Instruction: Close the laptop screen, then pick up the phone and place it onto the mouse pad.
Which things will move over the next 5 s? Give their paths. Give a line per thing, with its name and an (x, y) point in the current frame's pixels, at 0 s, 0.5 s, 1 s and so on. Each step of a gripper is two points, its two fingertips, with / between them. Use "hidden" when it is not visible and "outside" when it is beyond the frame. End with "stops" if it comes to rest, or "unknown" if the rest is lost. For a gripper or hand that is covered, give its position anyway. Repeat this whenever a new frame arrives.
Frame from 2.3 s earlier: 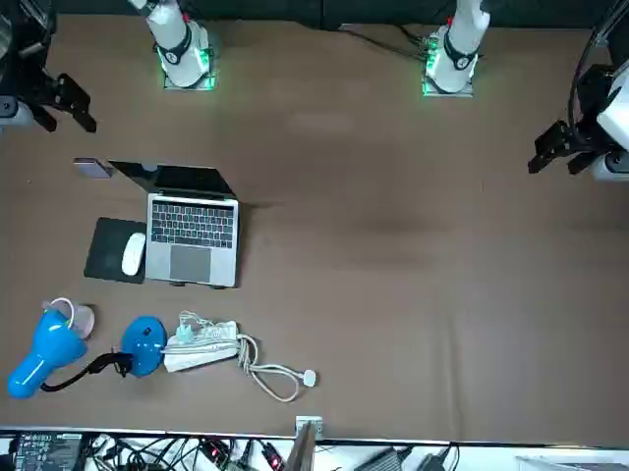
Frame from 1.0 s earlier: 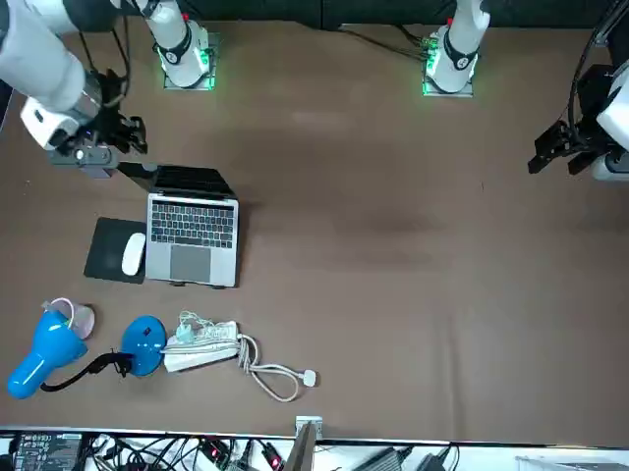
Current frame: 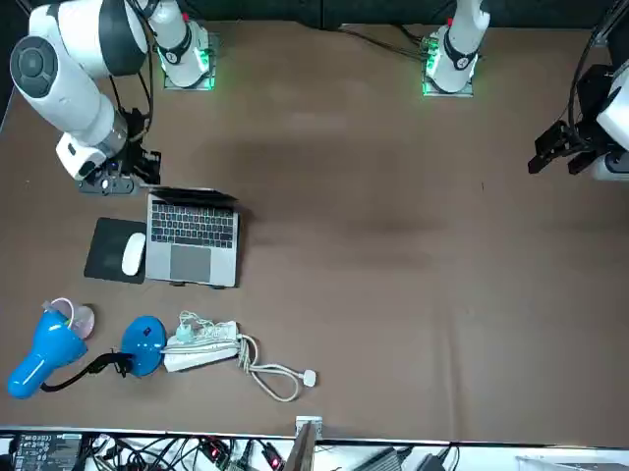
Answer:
left gripper: (157, 183)/(149, 183) (166, 210)/(159, 211) (189, 227)/(183, 230) (196, 236)/(191, 240) (156, 224)/(150, 229) (113, 207)/(107, 211) (102, 193)/(97, 199) (96, 173)/(88, 185) (90, 152)/(80, 171) (88, 147)/(78, 168) (92, 150)/(82, 172)

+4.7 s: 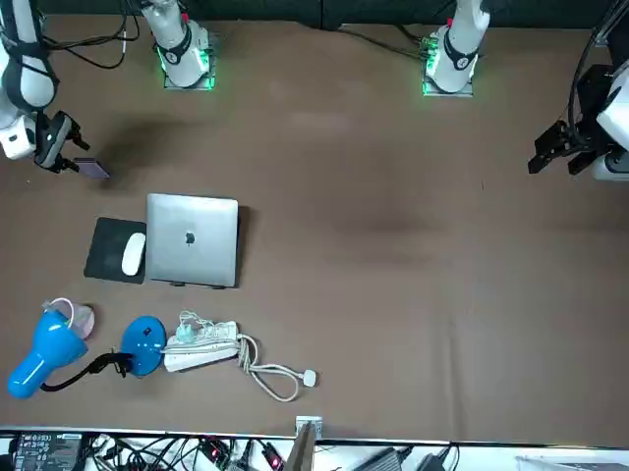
small lavender phone: (92, 168) (92, 168) (92, 171) (76, 189) (72, 233) (87, 253) (91, 264) (97, 268) (98, 267) (97, 263) (103, 257)
left gripper: (88, 148)/(79, 170) (93, 151)/(84, 173) (93, 163)/(88, 173) (77, 178)/(70, 190) (71, 221)/(63, 234) (86, 242)/(78, 255) (89, 253)/(82, 266) (95, 258)/(88, 270) (97, 256)/(90, 271) (98, 246)/(90, 271) (95, 238)/(80, 270)

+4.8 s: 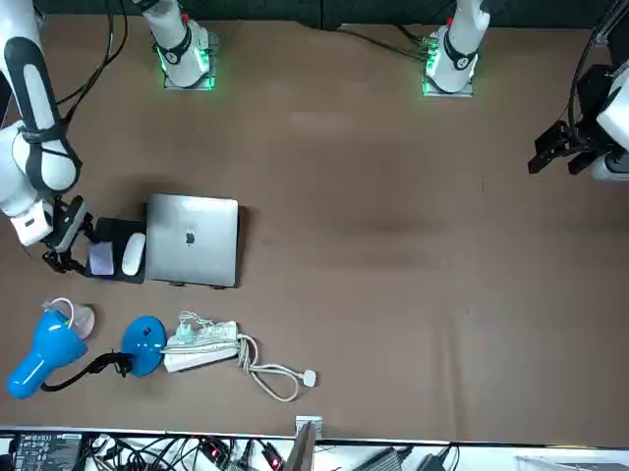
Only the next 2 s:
left gripper: (97, 240)/(85, 273) (89, 234)/(70, 265) (74, 212)/(47, 244) (57, 199)/(25, 222) (74, 191)/(37, 202)

